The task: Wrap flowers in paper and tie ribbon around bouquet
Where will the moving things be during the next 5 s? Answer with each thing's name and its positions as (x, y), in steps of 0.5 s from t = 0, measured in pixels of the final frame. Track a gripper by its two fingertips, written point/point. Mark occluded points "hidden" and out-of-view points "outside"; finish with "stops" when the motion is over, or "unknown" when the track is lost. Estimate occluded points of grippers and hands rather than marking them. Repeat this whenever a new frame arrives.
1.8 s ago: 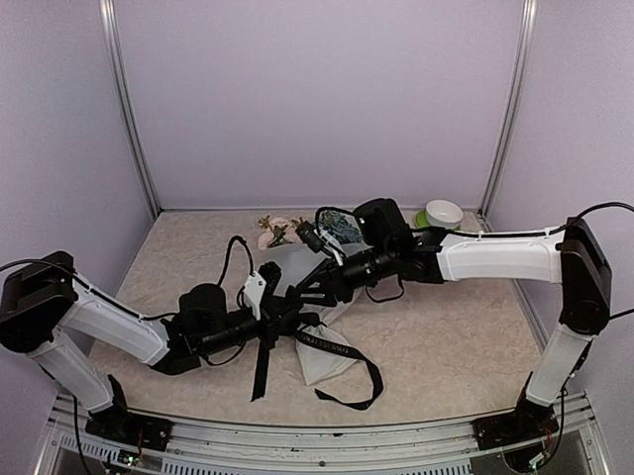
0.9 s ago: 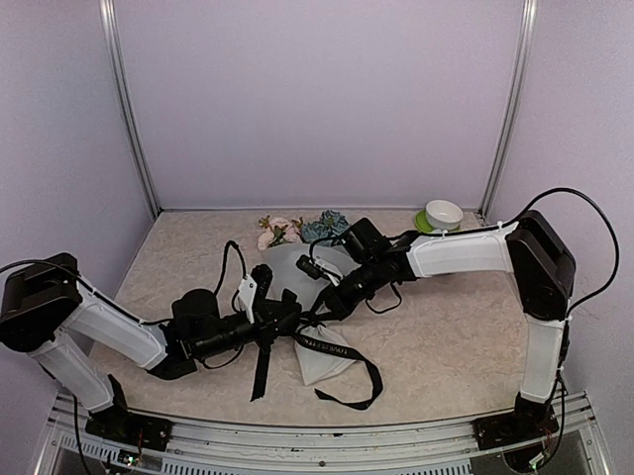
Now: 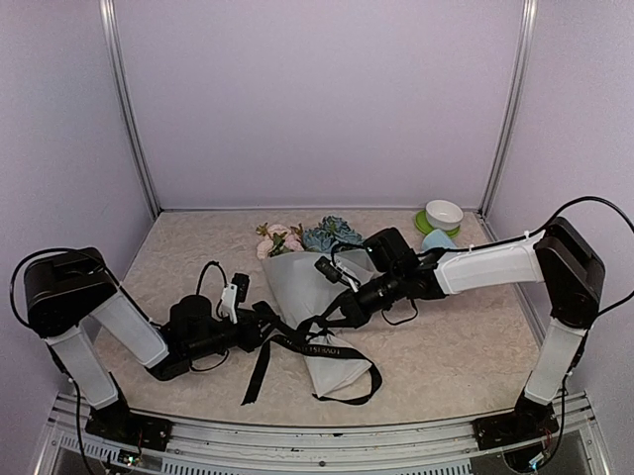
robot's left gripper: (272, 316)/(280, 319) (236, 311)/(259, 311) (314, 333)/(325, 356) (312, 351)/(314, 359) (312, 345)/(312, 345) (310, 334)/(310, 334) (312, 335)/(312, 335) (313, 334)/(313, 335) (314, 333)/(315, 335) (312, 327)/(313, 330) (311, 326)/(313, 331)
robot's right gripper: (320, 323)/(320, 323) (319, 323)/(319, 323) (320, 326)/(320, 326) (321, 328)/(321, 328) (321, 328)/(321, 328) (320, 331)/(320, 331) (333, 311)/(339, 306) (331, 315)/(333, 314) (313, 331)/(314, 330) (314, 335)/(316, 332) (313, 337)/(314, 336)

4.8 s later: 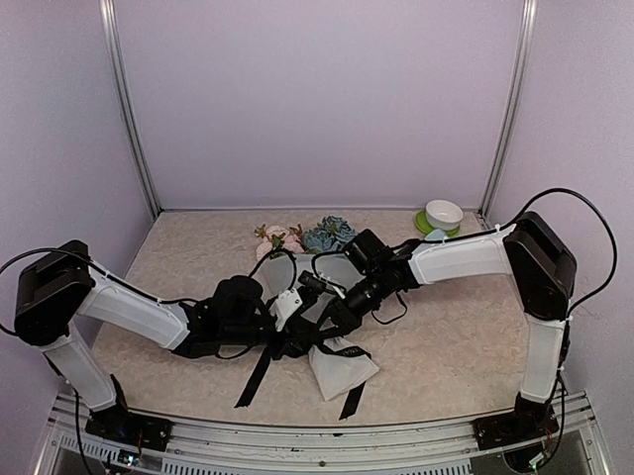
robot's left gripper: (314, 328)/(316, 331) (304, 325)/(310, 336) (296, 310)/(302, 320) (301, 331)/(307, 339) (304, 329)/(311, 342) (301, 360)/(304, 367) (303, 352)/(303, 352) (306, 339)/(306, 339) (310, 336)/(310, 337) (309, 334)/(310, 336) (308, 330)/(309, 334)
robot's right gripper: (312, 339)/(314, 335) (314, 336)/(314, 336) (315, 331)/(315, 331) (315, 334)/(318, 331) (315, 333)/(317, 331) (313, 329)/(314, 327) (316, 326)/(318, 324) (314, 331)/(315, 329) stops

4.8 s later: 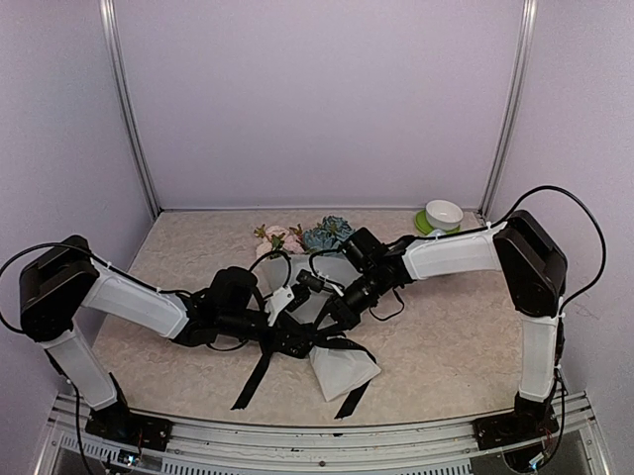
robot's left gripper: (308, 334)/(309, 336) (308, 327)/(310, 331) (297, 320)/(304, 334) (302, 315)/(306, 324) (313, 319)/(316, 328) (314, 326)/(314, 326) (311, 327)/(311, 327) (316, 322)/(316, 322) (316, 322)/(316, 322) (312, 320)/(317, 333) (309, 308)/(316, 327)
robot's right gripper: (312, 335)/(312, 335) (314, 327)/(314, 327) (317, 327)/(317, 327) (319, 328)/(319, 328) (319, 326)/(320, 326) (328, 307)/(328, 307) (337, 310)/(337, 309) (322, 308)/(323, 307) (322, 322)/(322, 321) (321, 325)/(322, 324) (321, 328)/(321, 327)

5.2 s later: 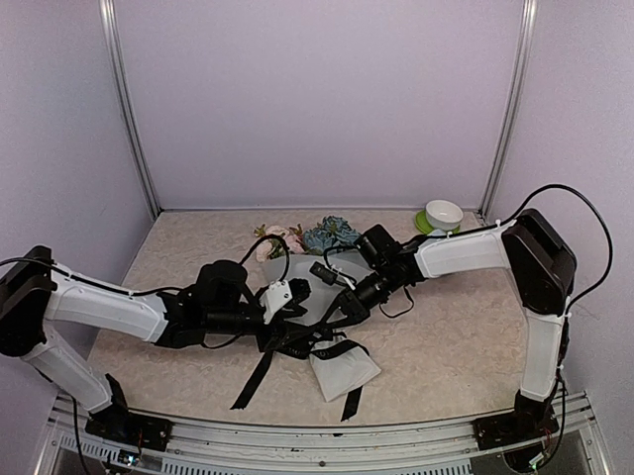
robot's left gripper: (307, 314)/(312, 331) (306, 351)/(309, 368) (305, 341)/(306, 344) (310, 337)/(312, 341) (314, 335)/(316, 340) (313, 325)/(315, 331) (299, 316)/(306, 333) (306, 318)/(310, 331) (320, 317)/(324, 320) (315, 318)/(320, 319) (310, 316)/(318, 318)

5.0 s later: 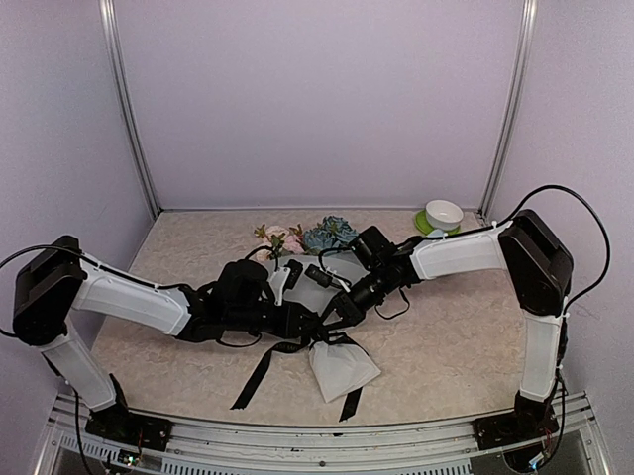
black printed ribbon: (305, 349) (305, 349) (305, 349) (305, 349) (305, 349) (306, 346) (307, 342) (307, 338) (308, 338) (309, 335) (312, 333)
robot's left gripper: (310, 318)/(318, 319) (313, 313)/(319, 314) (314, 319)/(317, 320) (313, 316)/(313, 316) (305, 324)/(305, 324) (305, 326)/(305, 326) (275, 281)/(310, 301) (253, 292)/(278, 300) (267, 321)/(284, 329) (292, 321)/(292, 321) (279, 334)/(279, 334)
robot's right gripper: (317, 330)/(317, 330) (317, 330)/(317, 330) (318, 331)/(318, 331) (318, 332)/(319, 331) (318, 331)/(318, 331) (328, 306)/(328, 306) (331, 309)/(331, 309) (332, 310)/(332, 309) (332, 310)/(332, 310) (332, 309)/(333, 309) (365, 306)/(366, 306)

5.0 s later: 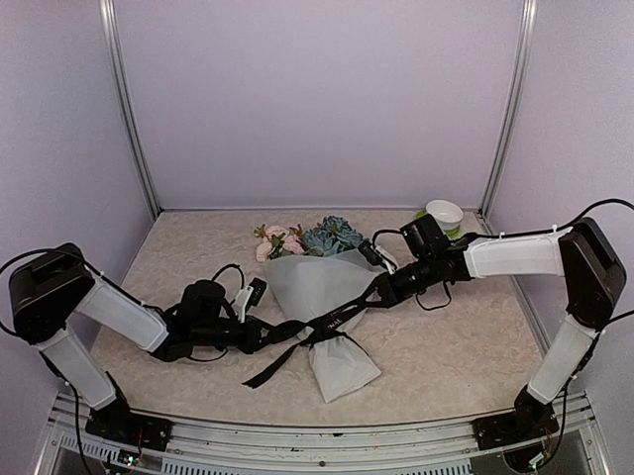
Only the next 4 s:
black printed ribbon: (311, 332) (316, 335) (322, 338) (325, 340) (322, 340) (315, 338) (315, 340) (306, 342) (299, 342)
robot's left gripper: (281, 333)/(281, 333) (270, 339)/(270, 339) (268, 340)/(268, 340) (263, 338)/(263, 338) (261, 339)/(261, 339) (249, 314)/(262, 316) (213, 306)/(242, 305) (214, 309)/(243, 308) (202, 289)/(233, 286)
robot's right gripper: (360, 303)/(360, 303) (388, 326)/(388, 326) (399, 343)/(400, 343) (400, 341)/(400, 341) (400, 341)/(400, 341) (392, 316)/(401, 315) (376, 314)/(385, 312) (328, 342)/(336, 337) (428, 243)/(454, 244)

